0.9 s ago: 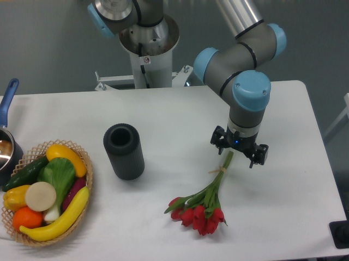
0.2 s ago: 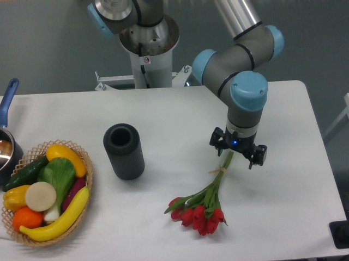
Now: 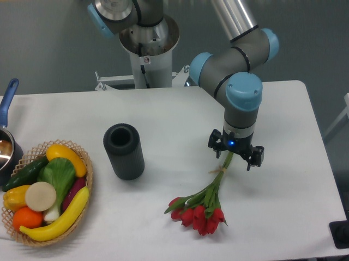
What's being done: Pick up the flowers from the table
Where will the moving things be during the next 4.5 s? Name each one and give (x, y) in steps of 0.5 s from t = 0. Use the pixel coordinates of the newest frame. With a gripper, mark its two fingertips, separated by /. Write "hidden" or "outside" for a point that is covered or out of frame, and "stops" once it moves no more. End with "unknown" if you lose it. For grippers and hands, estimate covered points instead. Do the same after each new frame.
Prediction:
red tulip bouquet: (204, 202) (204, 202) (204, 202) (204, 202) (207, 204) (211, 206) (220, 201) (232, 190) (242, 182) (245, 181)
robot gripper: (218, 158)/(248, 170) (213, 165)/(242, 178) (209, 176)/(238, 188) (207, 181)/(232, 192) (214, 184)/(226, 190) (217, 185)/(224, 187) (225, 176)/(231, 179) (238, 163)/(244, 166) (248, 156)/(255, 158) (251, 154)/(258, 157)

